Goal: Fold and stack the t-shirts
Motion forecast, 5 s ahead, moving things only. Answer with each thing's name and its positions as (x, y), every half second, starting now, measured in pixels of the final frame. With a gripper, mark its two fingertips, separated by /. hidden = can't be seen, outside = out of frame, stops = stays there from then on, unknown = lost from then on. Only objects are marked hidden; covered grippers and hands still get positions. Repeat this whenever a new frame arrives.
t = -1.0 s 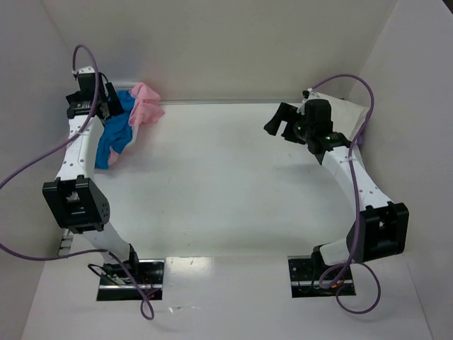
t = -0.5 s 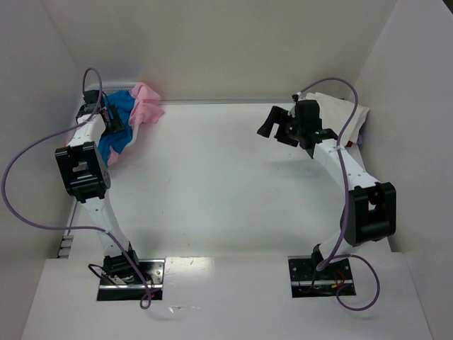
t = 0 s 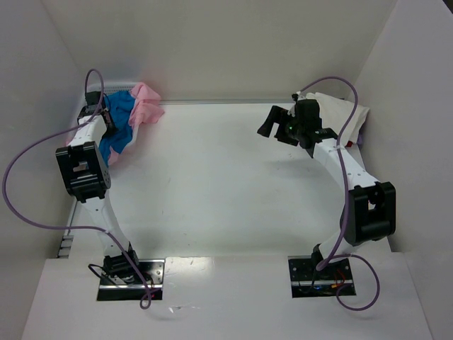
blue t-shirt: (113, 129) (113, 128) (113, 129) (114, 128) (112, 125) (112, 127) (113, 129) (114, 133) (115, 138) (116, 141) (118, 142)
robot's left gripper: (109, 135)/(109, 135) (105, 99)/(105, 99) (101, 133)/(123, 127) (100, 145)/(118, 140) (104, 139)/(104, 139) (97, 101)/(97, 101) (105, 123)/(114, 120) (102, 131)/(123, 125) (91, 127)/(115, 119) (97, 145)/(119, 137) (110, 147)/(114, 146)
robot's right gripper: (258, 131)/(277, 137) (259, 130)/(278, 136) (262, 134)/(281, 139) (261, 135)/(280, 141) (260, 138)/(279, 144) (260, 138)/(278, 144) (261, 141)/(279, 147) stops

